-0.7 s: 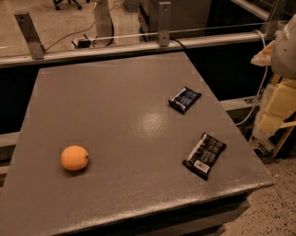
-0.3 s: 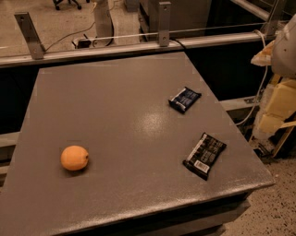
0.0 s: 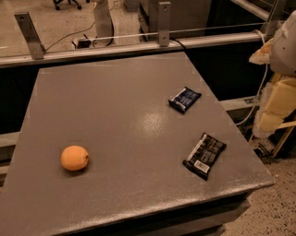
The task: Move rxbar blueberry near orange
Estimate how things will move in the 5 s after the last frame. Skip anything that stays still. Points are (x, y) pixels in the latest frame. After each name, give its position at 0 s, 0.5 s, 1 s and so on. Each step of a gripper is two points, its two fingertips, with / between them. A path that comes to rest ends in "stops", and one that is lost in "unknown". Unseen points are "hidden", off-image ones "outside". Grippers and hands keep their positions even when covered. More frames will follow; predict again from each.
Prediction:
blue rxbar blueberry packet: (185, 100) (185, 100) (185, 100) (185, 100) (185, 100) (185, 100) (185, 100) (185, 100) (188, 100) (191, 101) (180, 98)
robot gripper with yellow fingers: (250, 61)/(259, 136) (221, 41)/(241, 107) (194, 29)/(222, 89) (176, 26)/(208, 81) (170, 40)/(212, 83) (167, 57)/(216, 89) (167, 74)/(220, 99) (168, 90)/(218, 110) (174, 98)/(208, 111) (181, 100)/(202, 109) (170, 96)/(192, 105)

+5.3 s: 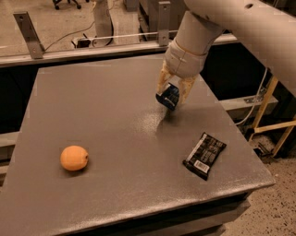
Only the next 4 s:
blue rxbar blueberry packet: (169, 96) (155, 115) (150, 136) (143, 145) (129, 143) (118, 142) (112, 142) (112, 150) (112, 153)
robot gripper with yellow fingers: (159, 93)/(182, 102) (143, 114)/(169, 124) (136, 136)/(165, 143) (129, 147)/(158, 151) (115, 145)/(144, 149) (104, 145)/(133, 147) (98, 144)/(129, 146) (83, 131)/(151, 143) (89, 110)/(168, 136)

